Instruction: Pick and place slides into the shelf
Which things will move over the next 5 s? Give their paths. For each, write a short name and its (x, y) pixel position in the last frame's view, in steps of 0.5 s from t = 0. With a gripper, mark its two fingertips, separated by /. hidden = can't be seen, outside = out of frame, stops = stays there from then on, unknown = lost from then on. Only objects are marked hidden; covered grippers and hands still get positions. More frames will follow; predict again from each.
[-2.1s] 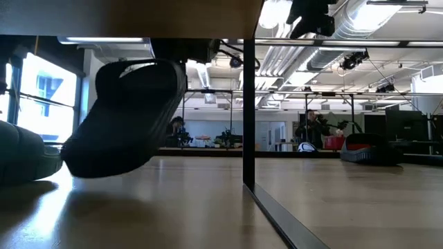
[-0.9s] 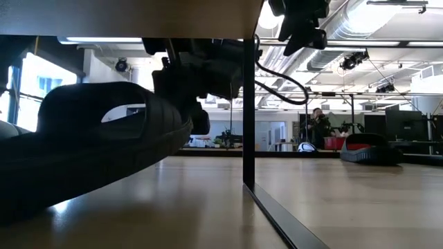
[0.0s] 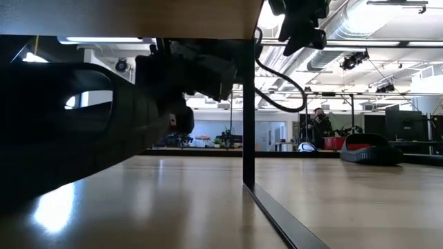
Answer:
black slide sandal: (64, 133) (69, 148) (76, 154) stops
robot's left gripper: (141, 119)/(139, 111) (137, 133)/(132, 120) (143, 145)/(133, 129) (164, 136)/(154, 126) (200, 116)/(196, 110) (214, 107)/(215, 100) (234, 81)/(239, 65) (218, 35)/(220, 13) outside outside outside
robot's right gripper: (281, 43)/(285, 56) (281, 44)/(284, 56) (278, 46)/(281, 57) (274, 53)/(278, 62) (279, 63)/(285, 69) (285, 58)/(293, 61) (336, 61)/(344, 61) (355, 69)/(363, 68) (384, 107)/(393, 102) (375, 113)/(384, 107) (365, 126)/(373, 120)

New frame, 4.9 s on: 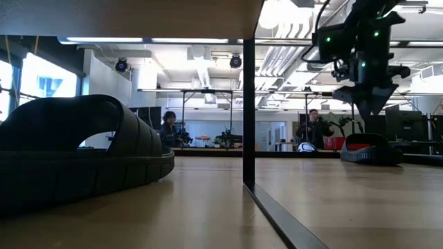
black slide sandal: (370, 150) (370, 150) (370, 150) (367, 149) (350, 127) (322, 84) (294, 52) (267, 19) (258, 18) (251, 18) (246, 19)
robot's left gripper: outside outside outside outside outside outside (188, 15)/outside (189, 34)/(198, 9) (193, 34)/(202, 7) (195, 42)/(205, 19) (199, 39)/(204, 27)
robot's right gripper: (364, 121)/(373, 116) (366, 134)/(372, 127) (370, 142)/(375, 133) (369, 144)/(371, 141) (359, 131)/(359, 131) (309, 58)/(309, 58) (258, 4)/(258, 4) (244, 8)/(244, 8) (236, 8)/(236, 8) stops

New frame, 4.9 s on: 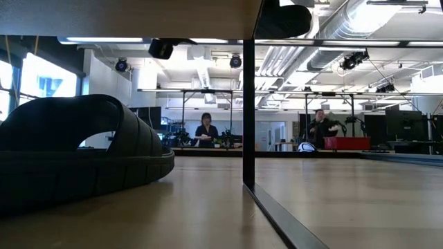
black slide sandal: (246, 19) (246, 18) (246, 18) (233, 39) (211, 75) (192, 103) (199, 105) (212, 102) (188, 102) (181, 104) (185, 104)
robot's left gripper: (197, 40)/(203, 27) (199, 37)/(205, 24) (200, 33)/(203, 27) (198, 37)/(199, 34) (184, 60)/(185, 57) (174, 75)/(175, 73) (182, 83)/(182, 81) (199, 72)/(199, 70) (182, 64)/(182, 62) (191, 75)/(191, 73) (211, 66)/(211, 63)
robot's right gripper: (234, 8)/(234, 8) (233, 9)/(233, 9) (234, 9)/(234, 9) (234, 4)/(234, 1) outside (293, 25)/(296, 29) (297, 97)/(297, 97) (291, 121)/(291, 121) stops

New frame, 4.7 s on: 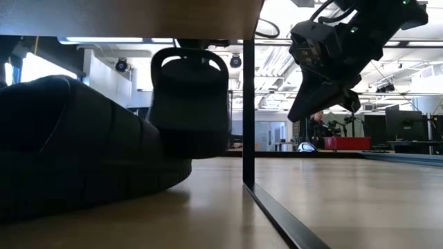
black slide sandal: (73, 152) (68, 150) (62, 148) stops
black slide sandal: (188, 104) (182, 105) (176, 106) (173, 108) (175, 111) (210, 94) (199, 78) (176, 64) (163, 49) (173, 44) (172, 63)
robot's left gripper: (201, 72)/(201, 69) (209, 62)/(209, 59) (209, 50)/(208, 47) (186, 79)/(185, 77) (191, 84)/(190, 83) (216, 43)/(215, 41) (205, 34)/(204, 30) (205, 47)/(204, 43) (214, 47)/(214, 43) (214, 66)/(214, 63) (217, 84)/(217, 81)

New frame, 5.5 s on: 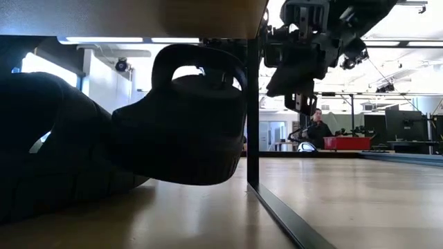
black slide sandal: (61, 149) (61, 149) (60, 149) (59, 149) (59, 149) (59, 150) (61, 152) (61, 147) (64, 151) (66, 157) (66, 157)
black slide sandal: (183, 119) (187, 130) (188, 135) (188, 136) (187, 136) (188, 136) (194, 128) (196, 103) (204, 110) (212, 136) (218, 151)
wooden shelf with black metal frame: (143, 90) (144, 90) (146, 90) (147, 90) (147, 90) (147, 90) (146, 90) (145, 90) (145, 90) (153, 90) (161, 90)
robot's left gripper: (218, 90)/(217, 87) (219, 90)/(219, 87) (223, 88)/(222, 84) (225, 85)/(224, 82) (223, 87)/(223, 81) (211, 97)/(213, 70) (224, 42)/(226, 12) (216, 18)/outside outside outside outside
robot's right gripper: (267, 91)/(268, 94) (265, 67)/(264, 91) (262, 73)/(261, 98) (228, 74)/(226, 101) (226, 91)/(226, 96) (225, 96)/(225, 100) (222, 100)/(223, 104) (223, 102)/(223, 106) (226, 96)/(225, 99) (231, 110)/(231, 113) (231, 114)/(231, 118)

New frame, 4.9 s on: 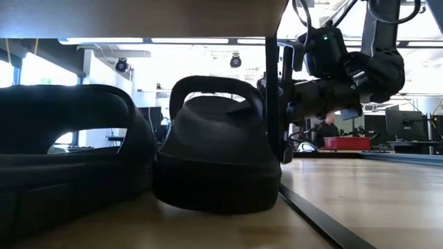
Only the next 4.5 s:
black slide sandal: (217, 149) (221, 159) (226, 168) (224, 165) (222, 161) (229, 175) (229, 178) (230, 180) (224, 178) (219, 165)
robot's right gripper: (233, 117)/(233, 120) (225, 118)/(225, 122) (223, 118)/(224, 128) (226, 117)/(226, 141) (240, 126)/(240, 145) (252, 137)/(249, 148) (247, 110)/(244, 120) (239, 74)/(239, 74) (237, 103)/(237, 103) (250, 130)/(250, 130)

